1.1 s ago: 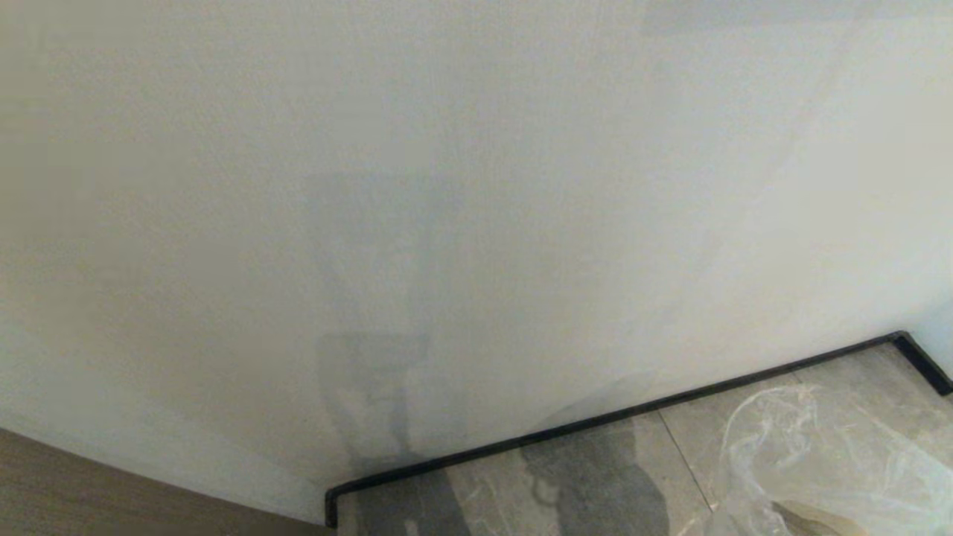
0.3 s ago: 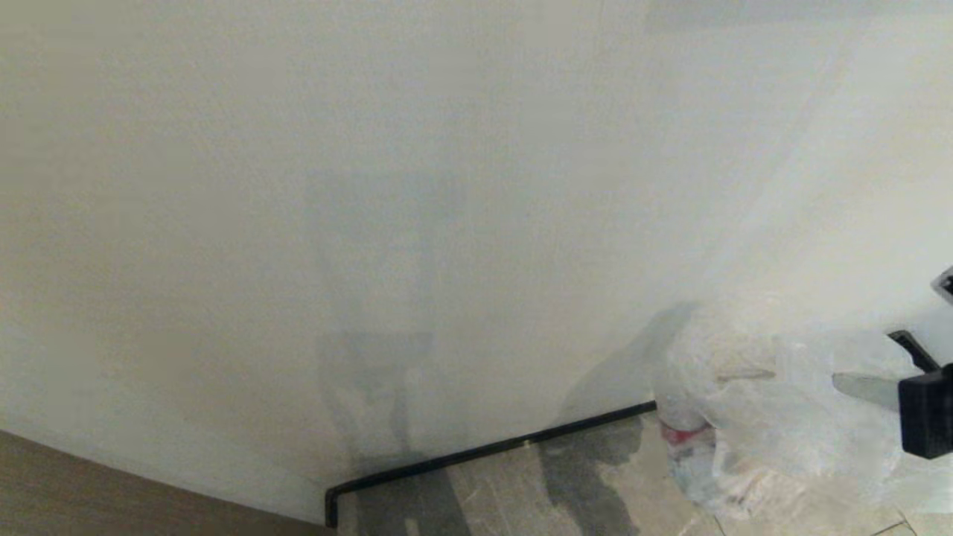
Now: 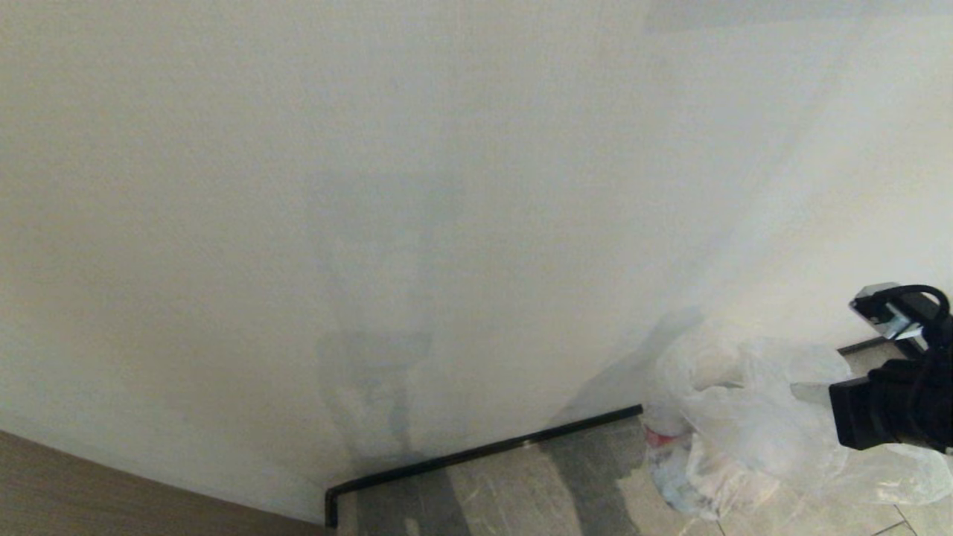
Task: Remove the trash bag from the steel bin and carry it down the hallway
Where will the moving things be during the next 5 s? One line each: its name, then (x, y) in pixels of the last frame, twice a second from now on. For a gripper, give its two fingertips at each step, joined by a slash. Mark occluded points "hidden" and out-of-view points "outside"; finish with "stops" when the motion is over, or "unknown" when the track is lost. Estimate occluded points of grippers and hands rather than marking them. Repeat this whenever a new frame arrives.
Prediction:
translucent plastic trash bag: (764, 426) (722, 438) (697, 445) (701, 449) (701, 450) (701, 450) (701, 450) (701, 450) (701, 450) (701, 452) (699, 466)
robot's right gripper: (789, 387)/(791, 386) (735, 391)/(736, 390) (711, 411)/(728, 402) (706, 420)/(746, 399) (766, 406)/(798, 394) (870, 411)/(873, 411) outside outside stops

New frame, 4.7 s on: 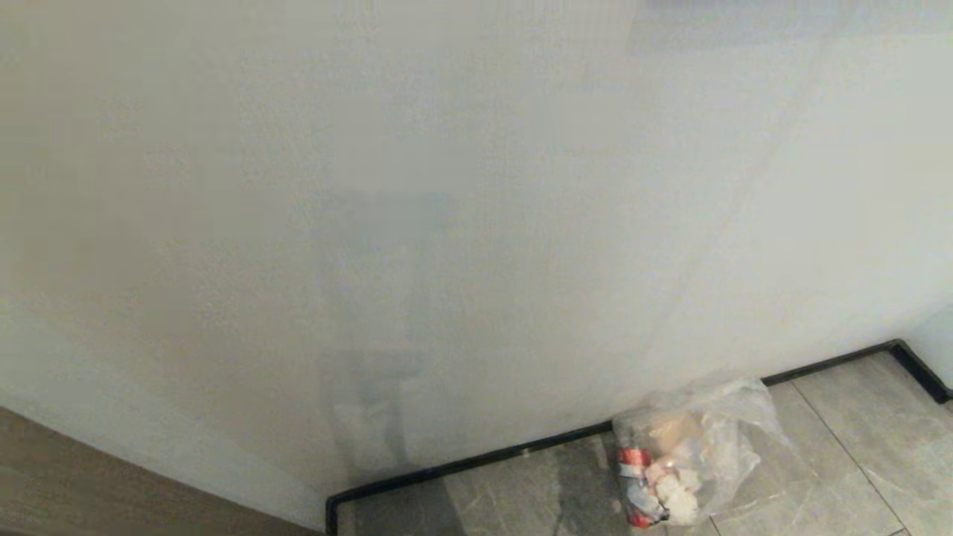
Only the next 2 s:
translucent plastic trash bag: (700, 456) (698, 475) (689, 490) (686, 498) (686, 502)

